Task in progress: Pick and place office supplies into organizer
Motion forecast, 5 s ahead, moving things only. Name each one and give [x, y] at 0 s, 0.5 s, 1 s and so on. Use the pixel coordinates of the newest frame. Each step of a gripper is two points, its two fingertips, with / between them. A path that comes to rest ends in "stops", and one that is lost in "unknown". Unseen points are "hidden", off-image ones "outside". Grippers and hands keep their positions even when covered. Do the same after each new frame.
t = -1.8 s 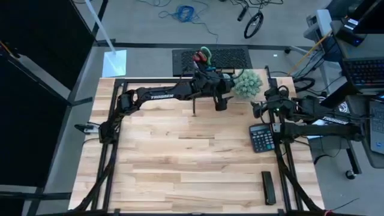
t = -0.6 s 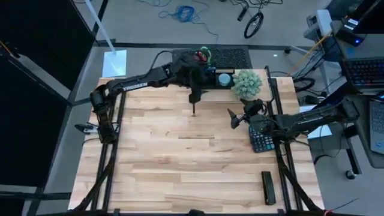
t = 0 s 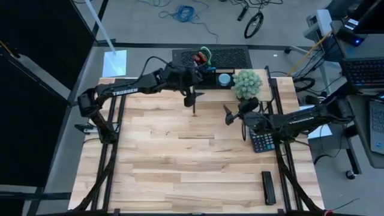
green potted succulent: [247, 85] [248, 83] [250, 81] [252, 79] stops
right gripper: [223, 104]/[237, 97] [225, 102]/[240, 96] [228, 100]/[243, 94] [229, 99]/[244, 93] [226, 101]/[239, 94] [228, 97]/[242, 90] [229, 96]/[244, 89] [225, 105]/[238, 96] [220, 116]/[231, 104] [223, 116]/[234, 103] [234, 119]/[242, 106]

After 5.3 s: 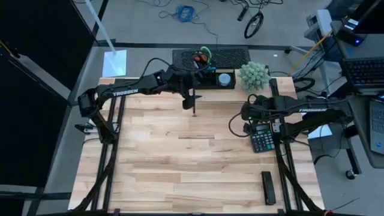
black calculator: [262, 138] [262, 138] [262, 138] [262, 138] [260, 138] [250, 136] [242, 134] [239, 134] [236, 132] [230, 127] [224, 120]
right gripper: [245, 124]/[250, 110] [250, 140]/[254, 123] [249, 142]/[253, 125] [250, 141]/[253, 130] [249, 139]/[251, 134] [240, 137]/[242, 132] [233, 136]/[235, 132] [230, 137]/[233, 133] [227, 137]/[230, 133] [222, 132]/[225, 129] [218, 129]/[222, 124]

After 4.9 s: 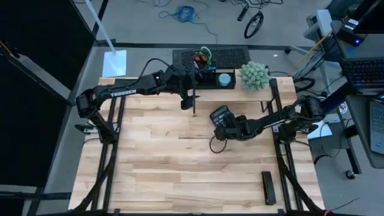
black calculator: [224, 121] [223, 119] [223, 119] [221, 118] [216, 113] [212, 109] [210, 106] [209, 105] stops
right gripper: [217, 127]/[220, 124] [220, 134]/[229, 123] [225, 137]/[234, 125] [220, 134]/[229, 124] [212, 130]/[222, 121] [207, 128]/[216, 120] [205, 128]/[215, 119] [204, 123]/[213, 115] [202, 122]/[212, 114] [208, 119]/[218, 113] [211, 116]/[221, 110]

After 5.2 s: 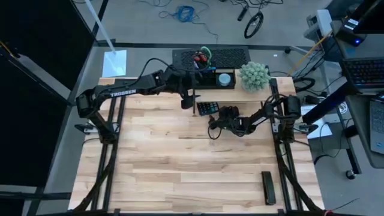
right gripper: [209, 115]/[220, 109] [205, 118]/[215, 111] [204, 122]/[214, 113] [206, 123]/[216, 115] [208, 121]/[218, 115] [210, 114]/[220, 109] [210, 113]/[219, 108] [209, 115]/[218, 110] [211, 116]/[220, 110] [215, 134]/[223, 123] [230, 149]/[237, 137]

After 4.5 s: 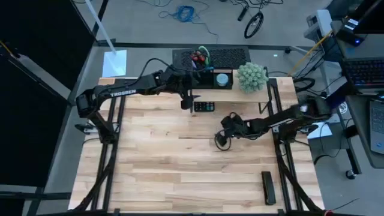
black stapler: [268, 188] [268, 188] [268, 188] [268, 188] [268, 188] [268, 188] [268, 188] [268, 188] [265, 187] [262, 188] [258, 184]
right gripper: [215, 134]/[223, 123] [230, 149]/[237, 137] [245, 163]/[252, 151] [256, 175]/[264, 162] [259, 187]/[270, 176] [260, 189]/[272, 180] [261, 189]/[272, 181] [262, 189]/[272, 183] [260, 189]/[269, 183] [257, 190]/[266, 185] [253, 186]/[262, 180]

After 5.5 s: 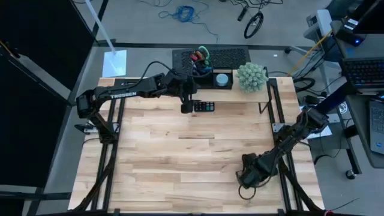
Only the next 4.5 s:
black stapler: [251, 170] [243, 149] [250, 136] [250, 132] [250, 128] stops
right gripper: [246, 172]/[255, 167] [238, 151]/[247, 146] [245, 137]/[254, 133] [245, 133]/[254, 129] [245, 131]/[255, 125] [245, 134]/[256, 128] [246, 139]/[257, 132] [247, 142]/[257, 135] stops

